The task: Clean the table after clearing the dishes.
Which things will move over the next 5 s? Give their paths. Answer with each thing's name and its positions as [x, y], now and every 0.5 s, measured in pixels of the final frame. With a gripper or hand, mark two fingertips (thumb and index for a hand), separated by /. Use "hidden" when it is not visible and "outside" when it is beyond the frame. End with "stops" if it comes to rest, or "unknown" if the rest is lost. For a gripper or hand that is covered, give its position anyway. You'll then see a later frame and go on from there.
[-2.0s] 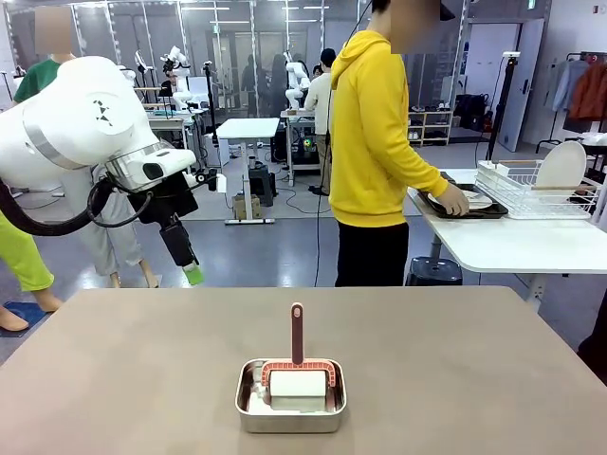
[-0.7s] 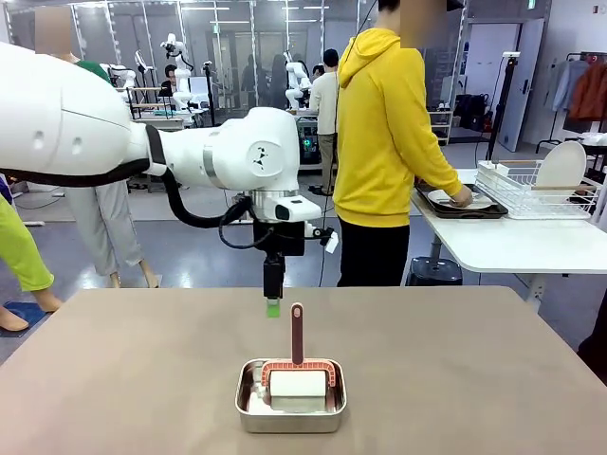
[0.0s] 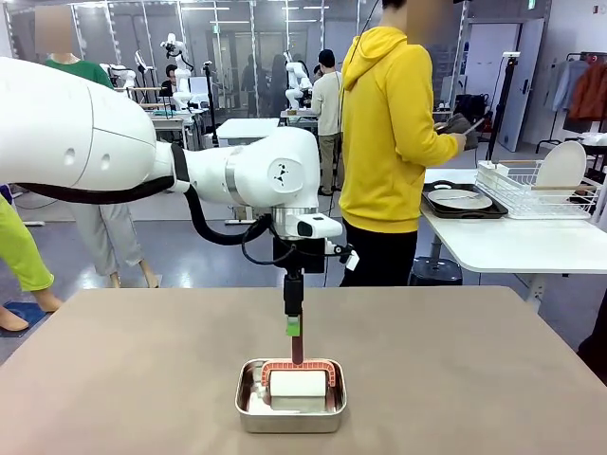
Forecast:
pink lint roller: [298, 364] [298, 366] [298, 367] [298, 368] [299, 350] [265, 309] [196, 309] [179, 317] [183, 321] [189, 333] [190, 348]
dark gray dish cloth: [458, 131] [453, 130] [453, 131] [453, 130] [442, 128] [440, 134] hidden [424, 149] hidden hidden hidden
metal table knife: [471, 129] [454, 134] [460, 129] [452, 127] [451, 124] [447, 130] [488, 115] [501, 150] [498, 168] stops
metal fork: [457, 197] [457, 197] [457, 197] [457, 197] [457, 197] [457, 197] [457, 197] [457, 197] [457, 197] [458, 197] [463, 176]
hand on the left: [463, 137]/[464, 143] [452, 136]/[453, 143] [445, 138]/[446, 144] [449, 134]/[450, 141] [450, 127]/[452, 134] [444, 131]/[445, 137] [488, 119]/[488, 127] [508, 142]/[506, 151] [482, 178]/[476, 185] [467, 195]/[460, 201] [465, 175]/[462, 182]
hand on the right: [444, 124]/[451, 128] outside outside outside outside outside outside [432, 143]/[430, 151] outside outside outside
robot's left gripper: [294, 335]/[297, 317] [298, 347]/[300, 331] [300, 347]/[300, 343] [300, 348]/[301, 344] [301, 337]/[301, 333] [270, 277]/[267, 274] [184, 282]/[176, 284] [168, 296]/[159, 300] [166, 294]/[158, 298] [179, 313]/[172, 317] [177, 329]/[171, 335]

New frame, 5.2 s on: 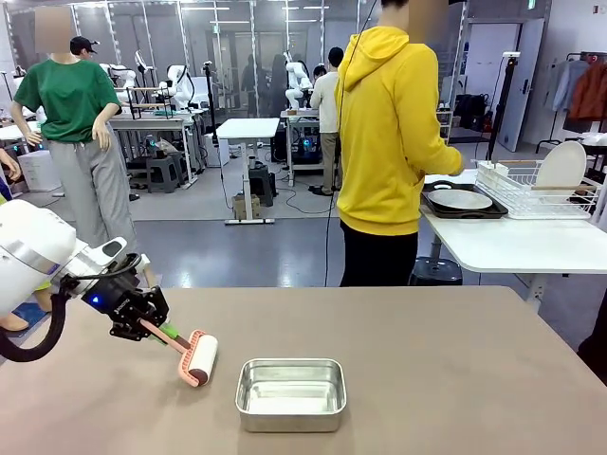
pink lint roller: [189, 354] [185, 354] [136, 354] [60, 354] [45, 327] [50, 299] [51, 298] [52, 297] [115, 296] [210, 331] [264, 349]
dark gray dish cloth: hidden [455, 160] [455, 138] [456, 145] [454, 147] [449, 144] [442, 148] [435, 151] [432, 152] hidden hidden
metal fork: [466, 162] [457, 156] [465, 139] [462, 140] [460, 141] [471, 134] [490, 130] [509, 126] [508, 152] [512, 160] [513, 162]
hand on the left: [464, 161]/[463, 168] [453, 152]/[452, 159] [461, 139]/[461, 146] [457, 140]/[456, 147] [455, 140]/[454, 147] [467, 132]/[467, 139] [488, 129]/[489, 137] [509, 126]/[510, 134] [504, 158]/[500, 167] [486, 193]/[483, 202] [474, 195]/[475, 203]
robot's left gripper: [174, 336]/[168, 341] [171, 336]/[165, 342] [122, 336]/[115, 341] [38, 343]/[29, 347] [32, 316]/[24, 320] [27, 272]/[19, 277] [33, 282]/[25, 286] [32, 280]/[25, 285] [109, 244]/[104, 244] [204, 290]/[205, 286] [267, 333]/[268, 327]

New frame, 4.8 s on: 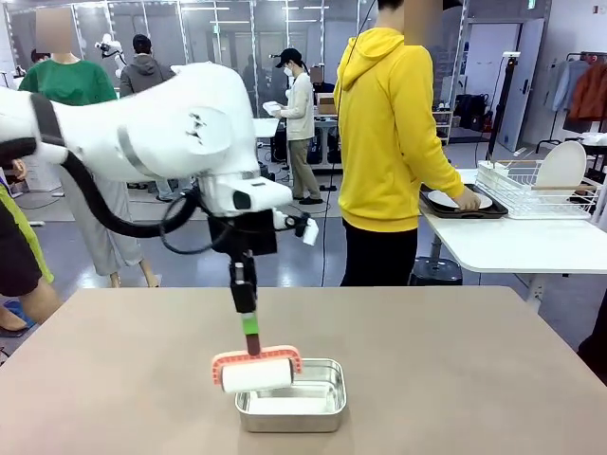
pink lint roller: [254, 354] [278, 341] [287, 345] [285, 366] stops
white plate: [460, 199] [458, 189] [460, 177] [465, 174] [477, 174] [479, 174] [486, 164] [543, 138] [551, 162] [549, 171] [549, 173]
dark gray dish cloth: hidden hidden [445, 153] [455, 162] [456, 162] [457, 160] [470, 151] [445, 159] hidden hidden hidden
hand on the left: [475, 201]/[474, 209] [471, 185]/[475, 193] [471, 173]/[473, 181] [469, 169]/[469, 178] [476, 169]/[476, 177] [478, 171]/[480, 178] [484, 161]/[486, 168] [545, 136]/[544, 145] [568, 142]/[565, 155] [539, 167]/[539, 178] [487, 197]/[491, 205]
hand on the right: outside outside [439, 143]/[442, 150] [450, 153]/[453, 159] [450, 155]/[454, 160] [454, 155]/[458, 159] [466, 143]/[462, 149] outside outside outside outside
robot's left gripper: [248, 330]/[249, 324] [278, 323]/[279, 317] [289, 327]/[288, 321] [287, 350]/[287, 343] [286, 348]/[285, 325] [287, 341]/[286, 316] [288, 343]/[286, 318] [293, 335]/[288, 313] [267, 246]/[248, 255] [104, 255]/[89, 284] outside

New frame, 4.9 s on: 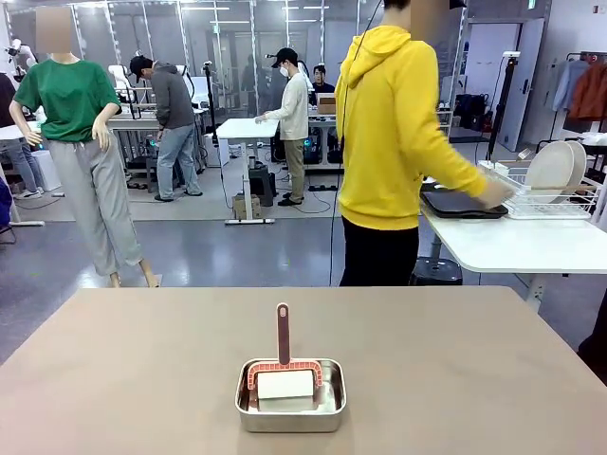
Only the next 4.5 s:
hand on the left: [507, 190]/[511, 197] [404, 228]/[412, 235] [404, 229]/[399, 234] [407, 233]/[395, 237] [401, 229]/[391, 233] [337, 245]/[330, 251] [252, 265]/[248, 273] [245, 264]/[241, 272] [244, 272]/[239, 280] [243, 280]/[238, 289]
hand on the right: outside [427, 180]/[435, 176] [417, 181]/[424, 179] outside outside outside [354, 249]/[358, 257] [345, 266]/[348, 273] [347, 274]/[351, 281] [349, 281]/[354, 290]

